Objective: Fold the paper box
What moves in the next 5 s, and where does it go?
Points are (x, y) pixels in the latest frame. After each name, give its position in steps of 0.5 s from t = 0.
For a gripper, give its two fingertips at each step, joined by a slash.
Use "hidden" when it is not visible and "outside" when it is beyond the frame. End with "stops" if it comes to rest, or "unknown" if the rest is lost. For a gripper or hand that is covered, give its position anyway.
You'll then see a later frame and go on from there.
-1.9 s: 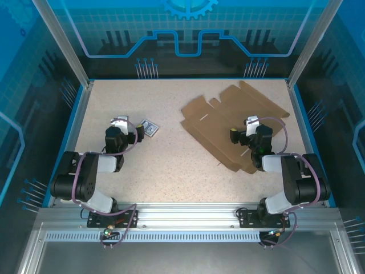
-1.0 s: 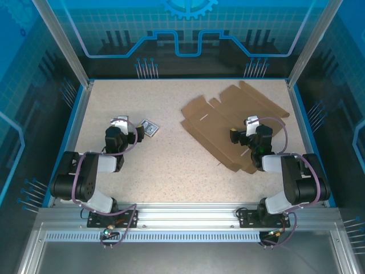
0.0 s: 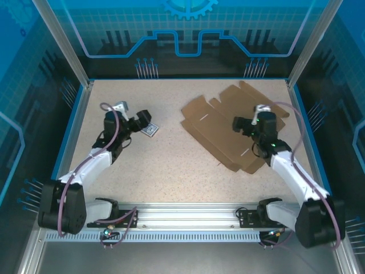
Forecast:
brown cardboard box blank: (234, 126) (234, 126) (234, 126) (234, 126) (230, 118) (222, 104) (216, 100) (213, 101) (209, 102) (208, 91) (202, 87)
robot's left gripper: (132, 119)/(147, 113) (173, 128)/(187, 125) (179, 130)/(189, 128) (184, 127)/(190, 126) (188, 120)/(189, 120) (185, 88)/(185, 88) (183, 79)/(183, 80) (184, 81)/(185, 82) (181, 76)/(186, 83) (141, 72)/(160, 83) (118, 72)/(138, 75)
robot's right gripper: (238, 119)/(258, 122) (212, 135)/(230, 132) (211, 133)/(229, 131) (211, 135)/(228, 132) (212, 130)/(230, 127) (211, 91)/(230, 80) (215, 74)/(234, 53) (206, 74)/(214, 56) (209, 72)/(209, 71) (235, 62)/(235, 61) (243, 58)/(244, 58)

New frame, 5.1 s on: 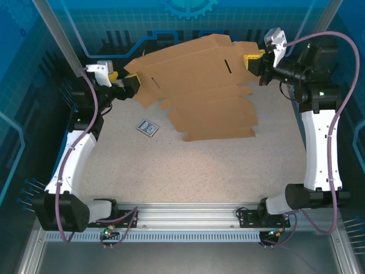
brown cardboard box blank: (200, 86) (198, 78) (197, 85) (193, 87) (186, 81) (186, 85) (197, 96) (198, 100) stops
robot's left gripper: (117, 73)/(136, 75) (125, 76)/(140, 78) (134, 68)/(139, 70) (138, 69)/(139, 69) (144, 72)/(144, 72) (150, 77)/(150, 78) (150, 79)/(151, 79) (152, 79)/(152, 80) (152, 80)/(153, 80) (150, 75)/(155, 82) (148, 73)/(159, 88)
robot's right gripper: (244, 57)/(245, 57) (249, 53)/(249, 52) (247, 55)/(248, 54) (247, 71)/(255, 66) (246, 70)/(263, 54) (222, 72)/(234, 50) (219, 67)/(230, 43) (215, 74)/(218, 61) (215, 74)/(216, 69) (218, 74)/(218, 73) (227, 74)/(227, 74)

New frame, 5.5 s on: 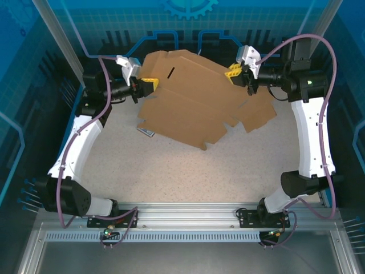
brown cardboard box blank: (200, 99) (200, 102) (200, 105) (201, 107) (203, 115) (209, 126) (221, 130) (220, 130) (220, 129) stops
robot's left gripper: (156, 76)/(158, 80) (156, 77)/(157, 78) (158, 80)/(158, 80) (159, 82)/(159, 82) (163, 89)/(164, 89) (159, 87)/(165, 86) (172, 106)/(181, 106) (196, 127)/(206, 130) (204, 132)/(212, 136) (215, 133)/(220, 135) (216, 134)/(220, 136)
robot's right gripper: (226, 74)/(226, 74) (225, 71)/(225, 71) (221, 67)/(221, 67) (221, 69)/(222, 69) (226, 79)/(226, 78) (238, 98)/(238, 98) (240, 103)/(240, 103) (240, 103)/(240, 103) (241, 103)/(241, 103) (240, 104)/(240, 104) (237, 109)/(237, 108)

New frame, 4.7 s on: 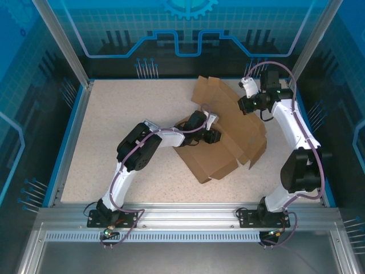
brown cardboard box blank: (219, 129) (216, 132) (213, 134) (212, 135) (210, 136) (208, 138) (205, 139) (204, 139) (206, 139) (209, 137) (209, 136)
robot's left gripper: (215, 134)/(220, 136) (216, 134)/(220, 136) (216, 134)/(221, 135) (214, 135)/(220, 137) (204, 137)/(211, 140) (202, 139)/(209, 141) (202, 138)/(209, 141) (202, 137)/(209, 140) (183, 118)/(192, 120) (170, 106)/(181, 107) (179, 115)/(189, 116)
robot's right gripper: (240, 105)/(240, 105) (232, 111)/(233, 111) (224, 115)/(224, 115) (227, 115)/(227, 115) (232, 115)/(233, 115) (231, 116)/(231, 116) (214, 120)/(215, 120) (214, 119)/(214, 119) (221, 114)/(221, 114) (224, 109)/(224, 109) (224, 109)/(224, 109)

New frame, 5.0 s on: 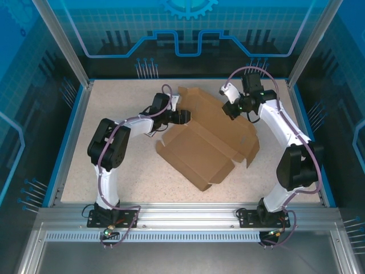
robot's left gripper: (179, 115)/(189, 116) (180, 118)/(189, 118) (180, 118)/(189, 118) (178, 120)/(188, 119) (178, 120)/(187, 119) (188, 124)/(195, 124) (189, 123)/(197, 124) (179, 101)/(188, 102) (186, 89)/(195, 90) (195, 99)/(202, 100) (191, 100)/(198, 102)

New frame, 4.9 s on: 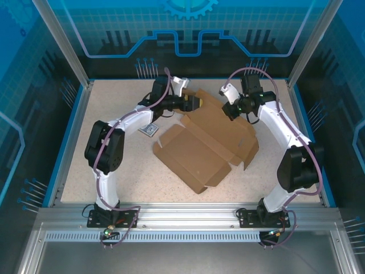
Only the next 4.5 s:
robot's left gripper: (195, 100)/(201, 102) (171, 98)/(181, 99) (150, 96)/(161, 93) (153, 91)/(163, 88) (159, 96)/(169, 93) (161, 94)/(171, 91) (162, 94)/(172, 91) (169, 94)/(178, 92) (177, 103)/(185, 101) (179, 104)/(186, 104)

